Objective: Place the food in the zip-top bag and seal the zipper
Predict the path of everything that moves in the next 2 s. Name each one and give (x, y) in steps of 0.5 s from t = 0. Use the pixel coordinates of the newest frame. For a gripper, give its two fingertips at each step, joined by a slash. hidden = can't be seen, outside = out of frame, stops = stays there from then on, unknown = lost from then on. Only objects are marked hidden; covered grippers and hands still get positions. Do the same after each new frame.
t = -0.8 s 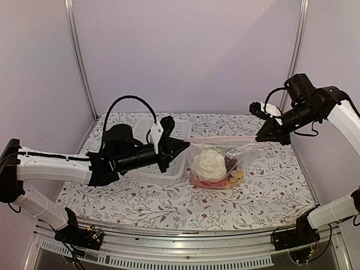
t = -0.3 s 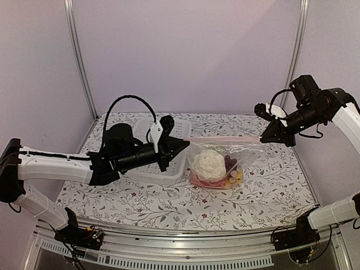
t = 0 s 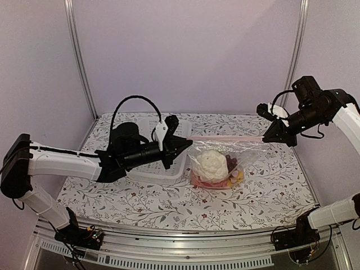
clear zip-top bag of toy food: (222, 160) (225, 151) (229, 143) (226, 148) (210, 172)
robot's left gripper: (191, 142)/(191, 142) (194, 141)/(194, 141) (218, 106)/(218, 106) (218, 123)/(218, 123) (182, 132)/(188, 143)
robot's right gripper: (265, 140)/(265, 138) (269, 141)/(269, 139) (280, 114)/(283, 104) (280, 108)/(285, 101) (274, 113)/(279, 105)

